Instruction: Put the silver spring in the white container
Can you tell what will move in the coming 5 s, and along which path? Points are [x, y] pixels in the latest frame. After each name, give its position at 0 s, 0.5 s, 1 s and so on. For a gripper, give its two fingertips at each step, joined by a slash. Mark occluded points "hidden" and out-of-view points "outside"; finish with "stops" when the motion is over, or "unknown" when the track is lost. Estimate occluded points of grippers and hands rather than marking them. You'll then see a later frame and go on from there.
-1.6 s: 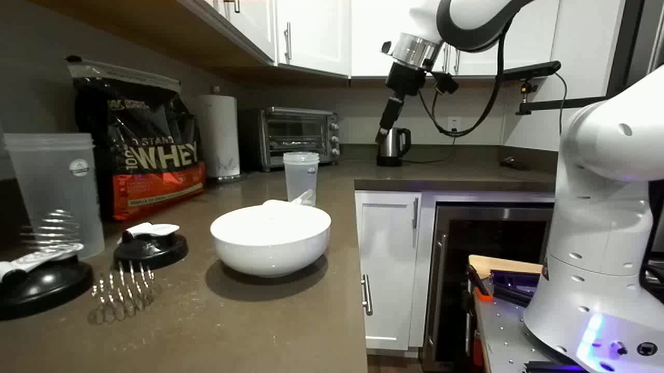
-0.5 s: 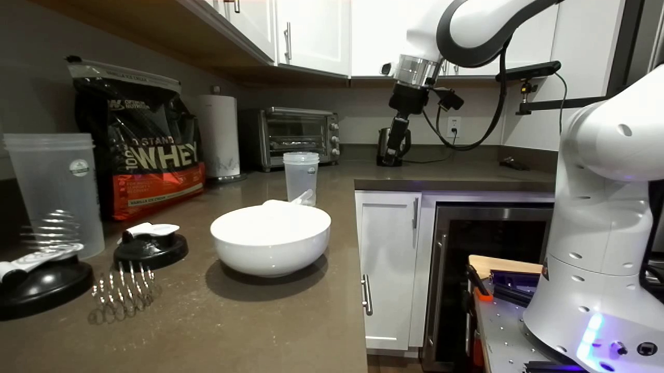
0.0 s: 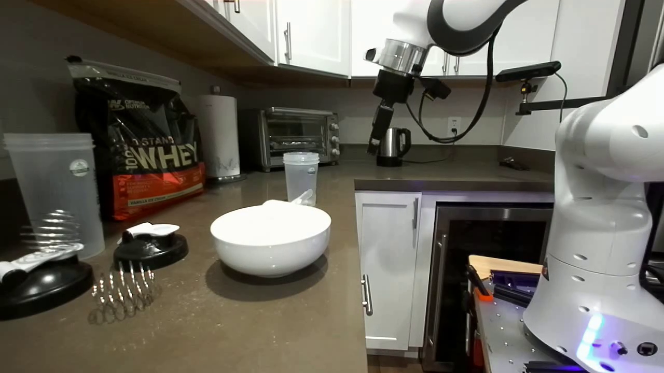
gripper: [373, 145]/[371, 155] [332, 141]/[335, 153] [289, 115]/[293, 127] [238, 129]/[246, 143] [194, 154]/[207, 171] [165, 184]/[185, 208] [121, 224]/[157, 258] [108, 229]/[151, 263] [97, 236]/[150, 271] [112, 244]/[183, 271] [113, 249]/[189, 274]

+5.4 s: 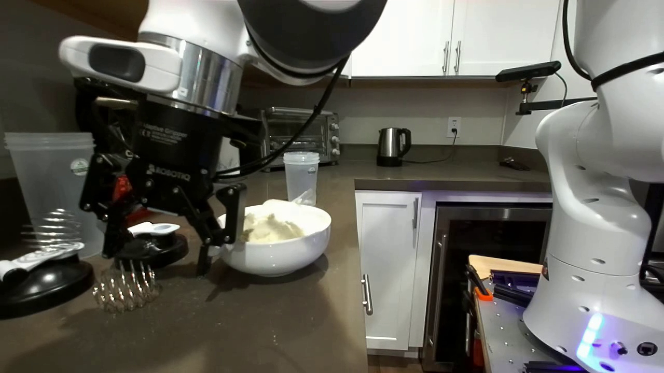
gripper: [118, 256]/[199, 275] [99, 249]/[185, 266] [89, 265]/[177, 276] [82, 271]/[171, 279] [85, 276]/[168, 281] [81, 277]/[170, 282] [84, 286]/[167, 287] [90, 292]/[165, 292] [98, 295]/[158, 294] [96, 291]/[154, 290] [94, 282]/[149, 282]

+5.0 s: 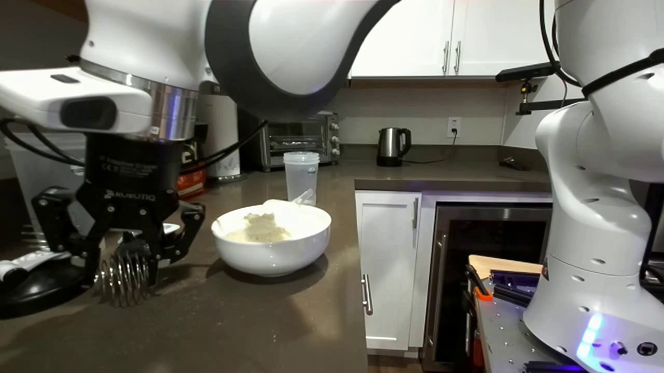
silver wire spring ball: [122, 277] [117, 262] [117, 238] [134, 211] [170, 182] [206, 153] [279, 122] [319, 107] [293, 117] [251, 133] [210, 149]
gripper: [94, 282]/[149, 282] [90, 269]/[142, 271] [93, 246]/[142, 250] [102, 215]/[157, 223] [143, 183]/[181, 193] [188, 154]/[222, 167] [263, 126]/[295, 140] [317, 106]/[345, 119] [280, 147]/[294, 157] [233, 168]/[240, 177] [207, 155]/[213, 165]

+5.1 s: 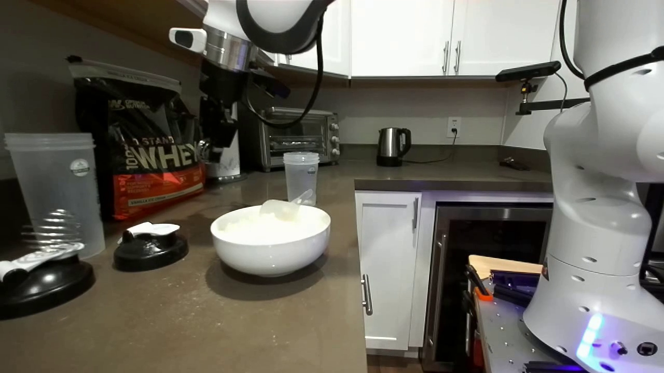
silver wire spring ball: [204, 151] [225, 134] [251, 125] [278, 119] [293, 125] [300, 131] [300, 138] [301, 149] [302, 179] [302, 199] [302, 199]
gripper: [207, 152]/[213, 162] [224, 137]/[228, 144] [251, 129]/[255, 135] [277, 123]/[281, 129] [294, 128]/[297, 134] [300, 136]/[303, 141] [304, 145]/[305, 149] [301, 147]/[303, 152] [298, 140]/[301, 151] [298, 135]/[301, 148] [293, 134]/[297, 146]

